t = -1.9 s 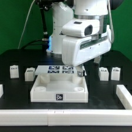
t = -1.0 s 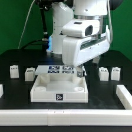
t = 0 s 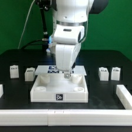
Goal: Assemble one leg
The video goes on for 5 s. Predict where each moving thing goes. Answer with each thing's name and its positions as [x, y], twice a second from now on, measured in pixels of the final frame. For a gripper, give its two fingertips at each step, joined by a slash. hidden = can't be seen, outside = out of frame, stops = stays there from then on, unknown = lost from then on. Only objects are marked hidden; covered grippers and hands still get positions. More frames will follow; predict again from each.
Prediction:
white square tabletop: [60, 88] [60, 88] [60, 88] [60, 88] [61, 89] [68, 90] [75, 91] [87, 95] [92, 98] [96, 100] [96, 100]
gripper: [68, 77]/[72, 68] [63, 79]/[63, 70] [61, 83]/[60, 75] [61, 82]/[61, 76] [61, 79]/[61, 78] [61, 79]/[61, 79] [71, 80]/[71, 79] [85, 84]/[85, 84] [85, 85]/[85, 85] [91, 90]/[91, 89] [91, 91]/[90, 89]

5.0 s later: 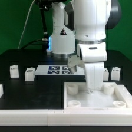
gripper: [91, 91]/[90, 89] [92, 95]/[89, 86] [92, 93]/[90, 84] [91, 78]/[92, 71] [88, 78]/[96, 71] [87, 74]/[103, 70] [89, 72]/[109, 71] [98, 71]/[117, 71] [105, 68]/[124, 67] [103, 67]/[121, 67] [104, 65]/[122, 65]

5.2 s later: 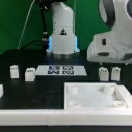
white table leg with tags: [116, 74] [116, 74] [116, 74] [116, 74] [116, 74] [116, 74] [116, 74] [117, 74] [120, 74] [120, 74] [120, 65]
gripper: [104, 65]/[122, 65] [105, 67]/[123, 67] [109, 67]/[126, 68] [108, 67]/[125, 68] [111, 68]/[128, 68] [111, 68]/[128, 69] [111, 70]/[128, 71] [111, 72]/[128, 73] [116, 72]/[123, 73] [116, 72]/[123, 73] [115, 63]/[123, 63]

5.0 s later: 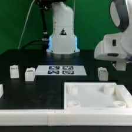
white table leg with tags: [120, 65] [123, 64] [123, 63] [119, 58] [105, 55] [110, 58] [118, 63] [120, 66] [121, 71] [121, 74] [121, 77]
gripper: [115, 63]/[123, 63] [118, 63]/[126, 63] [118, 64]/[126, 64] [114, 58]/[122, 58] [99, 55]/[108, 55] [102, 57]/[110, 56] [112, 65]/[123, 63] [113, 66]/[124, 65] [114, 70]/[124, 69] [114, 75]/[125, 74] [114, 78]/[125, 76]

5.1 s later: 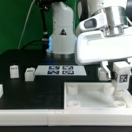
white table leg with tags: [121, 78] [123, 81] [122, 84] [122, 84] [122, 85] [121, 86] [121, 91] [121, 91] [119, 91] stops
gripper: [114, 79]/[125, 77] [118, 83]/[129, 81] [115, 84]/[125, 83] [114, 85]/[125, 83] [115, 83]/[126, 81] [114, 87]/[125, 85] [113, 91]/[124, 90] [114, 92]/[125, 90] [107, 93]/[131, 89] [105, 86]/[130, 83] [105, 83]/[130, 80]

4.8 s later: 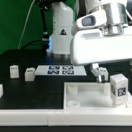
gripper: [104, 82]/[130, 79] [105, 83]/[130, 79] [106, 84]/[131, 79] [113, 84]/[125, 81] [113, 83]/[125, 81] [114, 82]/[126, 83] [117, 81]/[127, 84] [114, 80]/[131, 86] [109, 82]/outside [108, 85]/outside [113, 84]/[128, 82]

